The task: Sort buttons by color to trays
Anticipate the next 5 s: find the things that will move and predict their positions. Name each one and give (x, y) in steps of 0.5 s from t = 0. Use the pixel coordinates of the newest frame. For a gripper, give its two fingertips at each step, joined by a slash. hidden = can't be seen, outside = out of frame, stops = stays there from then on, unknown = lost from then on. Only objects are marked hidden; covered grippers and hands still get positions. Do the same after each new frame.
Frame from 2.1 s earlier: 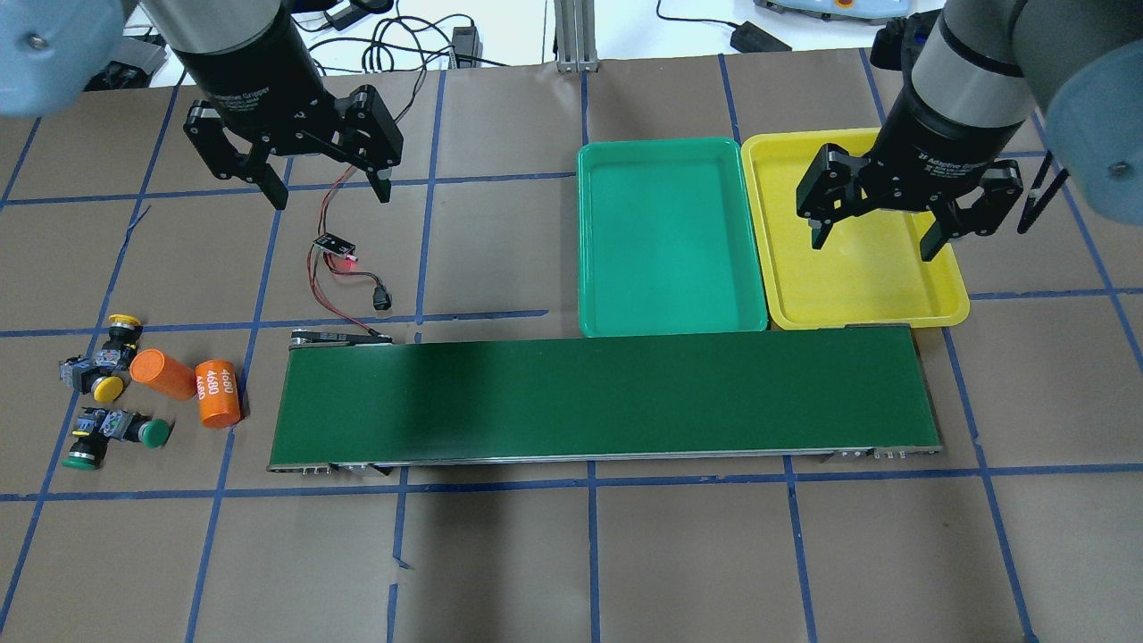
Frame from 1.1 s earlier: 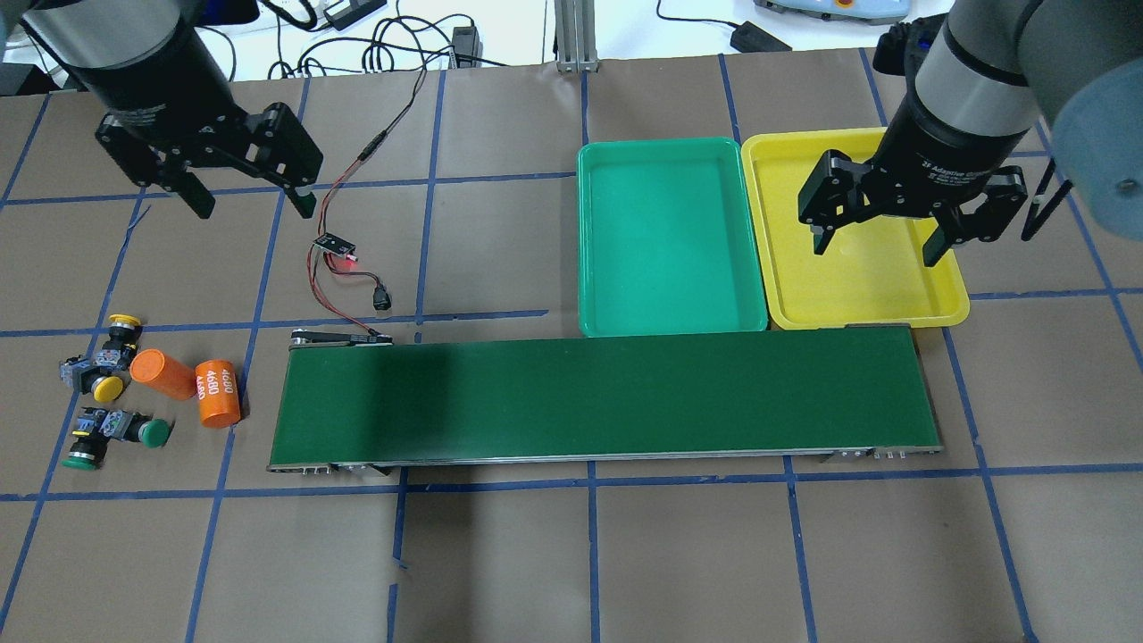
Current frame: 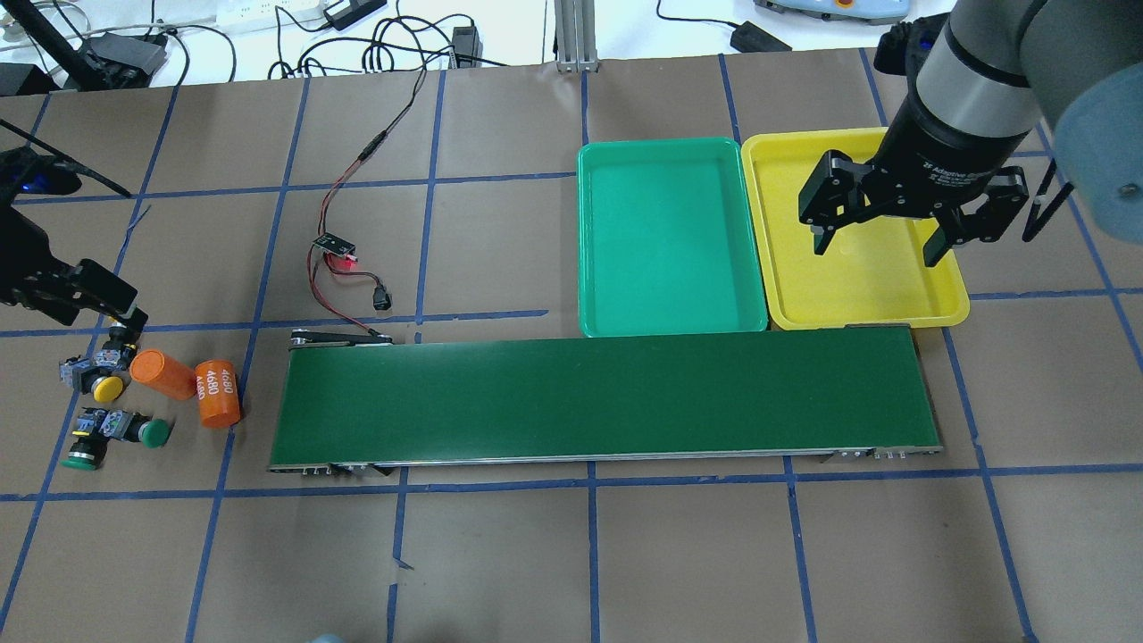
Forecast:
plain orange cylinder: (163, 373) (163, 374) (162, 375) (162, 374) (161, 373) (182, 365) (222, 375) (269, 392) (307, 404) (327, 404) (342, 402)
orange cylinder with white print: (218, 393) (218, 393) (218, 393) (218, 393) (218, 393) (235, 389) (250, 384) (263, 380) (274, 377) stops
robot's left gripper: (77, 319)/(141, 324) (109, 350)/(168, 354) (122, 365)/(177, 367) (135, 367)/(180, 369) (138, 364)/(168, 366) (151, 359)/(182, 360) (215, 353)/(251, 352) (268, 386)/(304, 385) (263, 390)/(320, 389) (230, 344)/(301, 341) (213, 313)/(283, 300)

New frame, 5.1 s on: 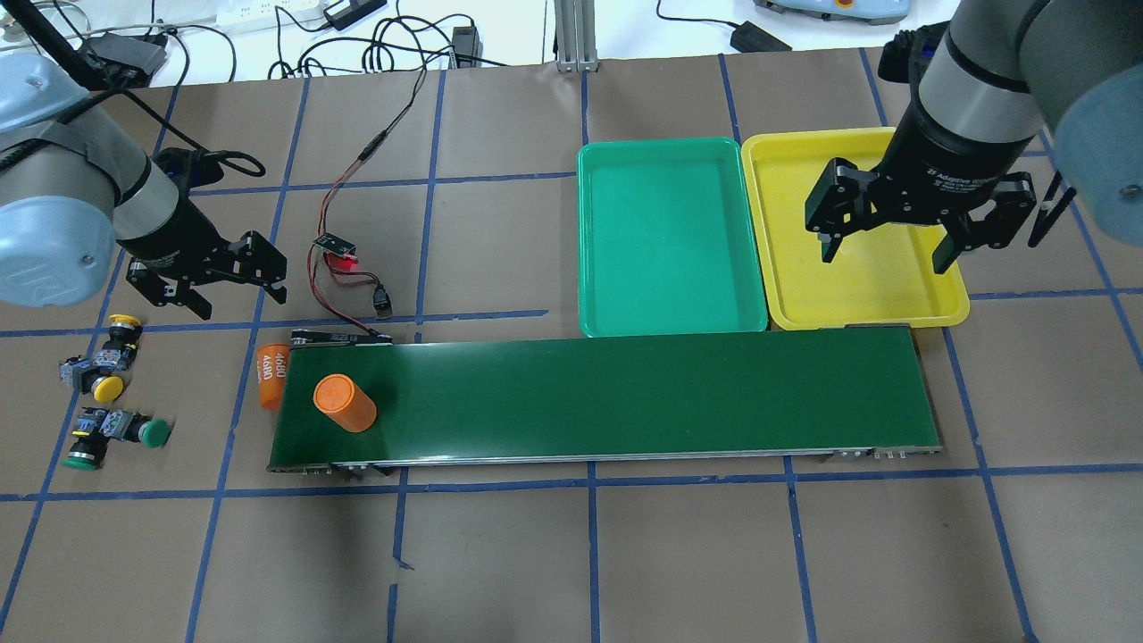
plain orange cylinder: (345, 402) (356, 402) (371, 402) (388, 403) (405, 403) (419, 403) (433, 402) (450, 401) (467, 400) (485, 400) (502, 399)
orange cylinder with white print: (275, 377) (275, 377) (275, 377) (274, 377) (274, 377) (271, 376) (267, 375) (262, 376) (257, 377) (275, 383) (323, 398)
robot's left gripper: (214, 313)/(282, 297) (220, 332)/(282, 308) (238, 356)/(295, 329) (251, 366)/(299, 343) (257, 374)/(303, 354) (264, 372)/(296, 359) (242, 343)/(275, 330) (223, 333)/(257, 329) (251, 356)/(266, 375) (328, 357)/(328, 390) (346, 374)/(346, 410)

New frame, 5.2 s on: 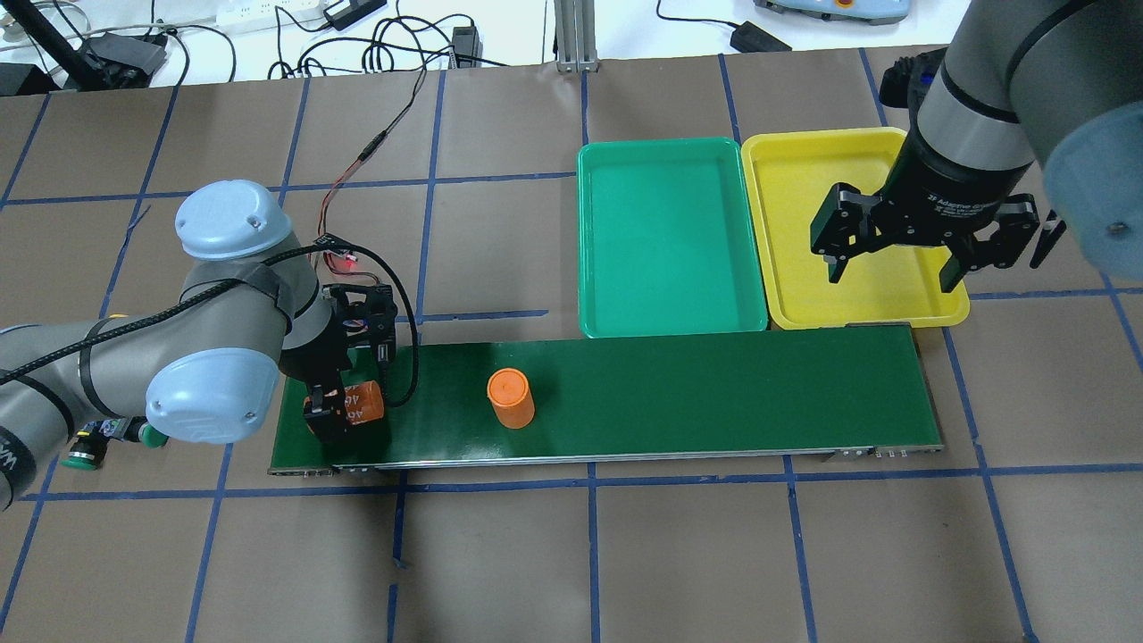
plain orange cylinder: (511, 398) (527, 398) (542, 397) (558, 397) (574, 396) (590, 395) (606, 395) (622, 394) (638, 393) (654, 393) (666, 393)
orange cylinder with white print: (346, 405) (356, 394) (371, 378) (389, 399) (405, 403) (421, 406) (436, 409) (452, 408) (466, 407) (480, 406) (492, 405)
green push button: (136, 427) (136, 427) (136, 427) (136, 427) (135, 424) (135, 421) (134, 418) (145, 387) (210, 349) (320, 356) (368, 382)
robot's left gripper: (346, 374)/(348, 427) (317, 355)/(328, 415) (228, 360)/(235, 417) (170, 381)/(158, 443) (141, 404)/(118, 466) (148, 398)/(126, 454) (146, 398)/(131, 436) (140, 381)/(130, 409) (208, 339)/(201, 367) (333, 343)/(333, 370) (362, 380)/(365, 408)
robot's right gripper: (836, 274)/(938, 284) (836, 275)/(938, 285) (834, 281)/(936, 290) (821, 306)/(916, 316) (808, 341)/(899, 351) (787, 353)/(874, 365) (776, 365)/(860, 377) (769, 368)/(851, 381) (749, 371)/(827, 382) (741, 373)/(817, 383) (741, 375)/(818, 385)

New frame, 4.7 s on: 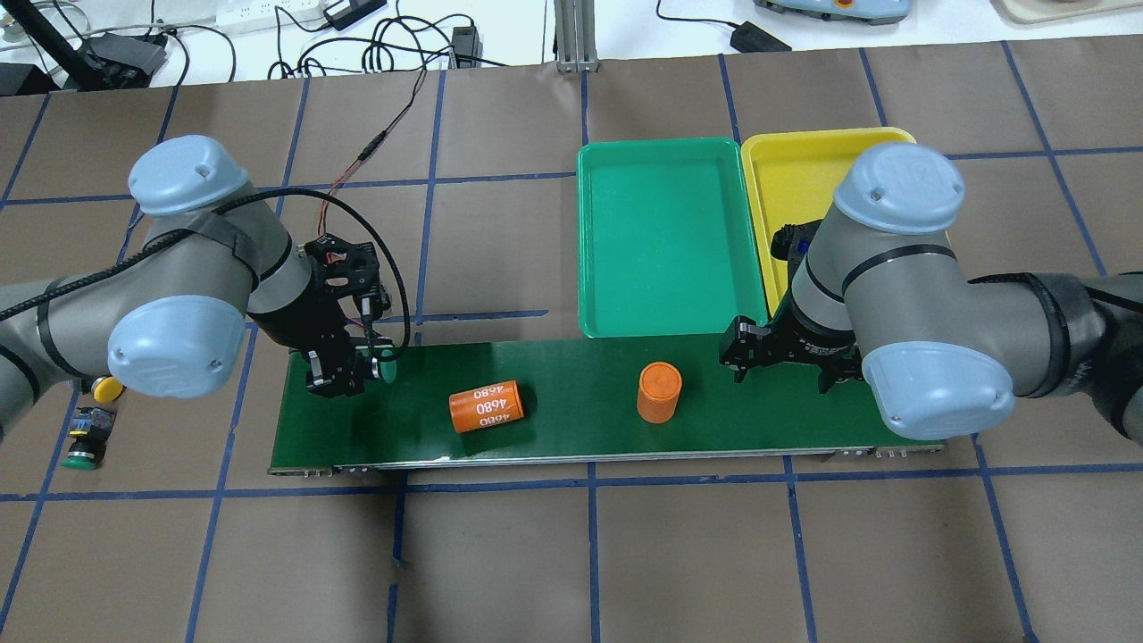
plain orange cylinder: (659, 393) (671, 393) (687, 391) (705, 391) (718, 389) (711, 384) (696, 379) (709, 379) (727, 381) (739, 382) (758, 381)
orange cylinder with white print: (486, 405) (497, 404) (511, 394) (528, 388) (545, 394) (559, 389) (574, 389) (587, 389) (605, 388) (617, 388) (637, 388)
green push button: (363, 366) (372, 389) (389, 397) (408, 398) (424, 398) (438, 397) (452, 396) (464, 395) (482, 395) (494, 393) (514, 393)
yellow push button: hidden hidden hidden (118, 343) (118, 343) (118, 343) (118, 343) (116, 343) (127, 331) (154, 322) (273, 324)
robot's left gripper: (355, 363)/(357, 389) (354, 371)/(359, 412) (258, 339)/(271, 396) (133, 347)/(160, 393) (75, 345)/(114, 379) (72, 329)/(122, 341) (99, 338)/(146, 342) (109, 342)/(137, 345) (120, 333)/(141, 337) (175, 319)/(192, 328) (277, 315)/(290, 333)
robot's right gripper: (741, 374)/(817, 384) (741, 375)/(818, 385) (741, 376)/(818, 386) (743, 387)/(820, 398) (745, 397)/(822, 408) (744, 389)/(821, 400) (744, 388)/(822, 399) (749, 372)/(828, 383) (762, 316)/(846, 327) (762, 307)/(847, 319) (786, 284)/(874, 297)

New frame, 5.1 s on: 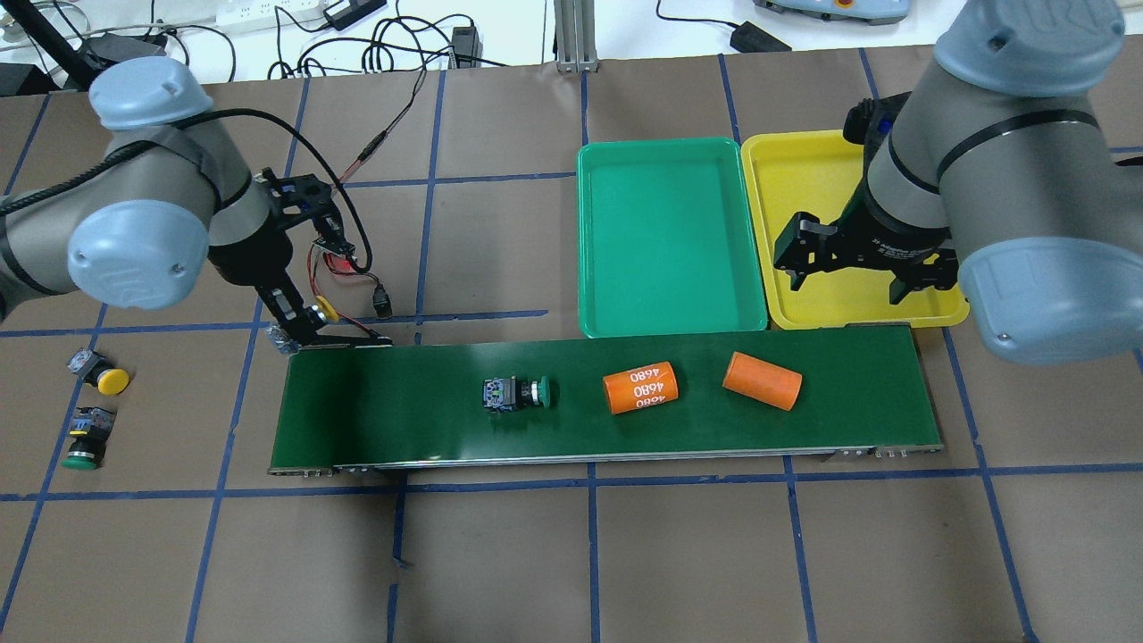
plain orange cylinder: (763, 380) (779, 380) (796, 380) (809, 379) (822, 378) (842, 377) (864, 377) (885, 377) hidden hidden hidden
orange cylinder with white print: (641, 388) (657, 386) (672, 386) (685, 386) (700, 385) (720, 384) (739, 383) (757, 382) (774, 382) (791, 380) (811, 379)
green push button: (518, 393) (534, 391) (549, 391) (562, 391) (577, 390) (597, 389) (615, 389) (632, 389) (648, 388) (663, 387) (678, 386)
yellow push button: (300, 325) (358, 367) (397, 384) (410, 387) (424, 387) (443, 386) (460, 385) (477, 384) (493, 383) (508, 382) (522, 382)
robot's left gripper: (299, 320)/(310, 340) (361, 360)/(363, 385) (396, 367)/(396, 399) (361, 326)/(366, 385) (251, 309)/(253, 368) (167, 313)/(145, 373) (111, 315)/(76, 371) (115, 320)/(76, 372) (114, 333)/(79, 381) (117, 346)/(83, 393) (106, 356)/(79, 396)
robot's right gripper: (796, 281)/(885, 295) (818, 280)/(905, 319) (823, 280)/(902, 336) (826, 275)/(895, 341) (817, 278)/(876, 351) (790, 299)/(840, 374) (776, 312)/(817, 389) (773, 328)/(813, 403) (763, 344)/(797, 418) (730, 344)/(762, 415) (719, 348)/(748, 418)

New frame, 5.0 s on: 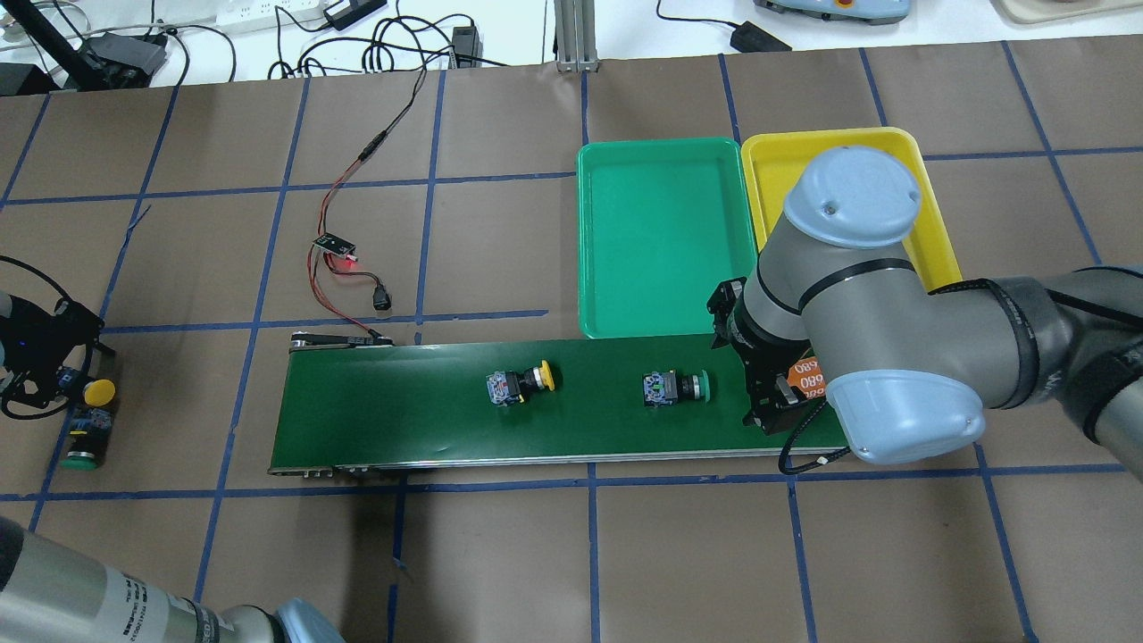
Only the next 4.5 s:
orange cylinder with white print: (811, 379) hidden hidden hidden hidden (883, 375) (897, 374) (913, 373) (936, 373) (965, 356)
green push button: (677, 386) (692, 390) (708, 394) (722, 399) (724, 351) (720, 278) (703, 254) (691, 245) (688, 263) (688, 263)
yellow push button: (521, 382) (536, 382) (551, 382) (566, 381) (581, 380) (595, 380) (611, 380) (625, 378) (639, 377) (654, 377)
yellow push button: (84, 388) (110, 363) (136, 338) (173, 315) (259, 326) (350, 352) (404, 380) (443, 397) (458, 384) (473, 379)
robot's left gripper: (107, 355)/(79, 397) (96, 364)/(83, 384) (109, 339)/(98, 359) (176, 313)/(166, 333) (251, 320)/(245, 341) (338, 358)/(336, 381) (407, 388)/(407, 411) (401, 362)/(402, 411) (297, 333)/(304, 392) (157, 349)/(177, 404)
robot's right gripper: (720, 348)/(749, 417) (708, 356)/(734, 422) (701, 365)/(726, 429) (704, 386)/(721, 431) (709, 367)/(720, 395) (704, 273)/(714, 301) (682, 245)/(692, 270) (674, 234)/(683, 260) (676, 208)/(695, 264) (708, 247)/(733, 309)

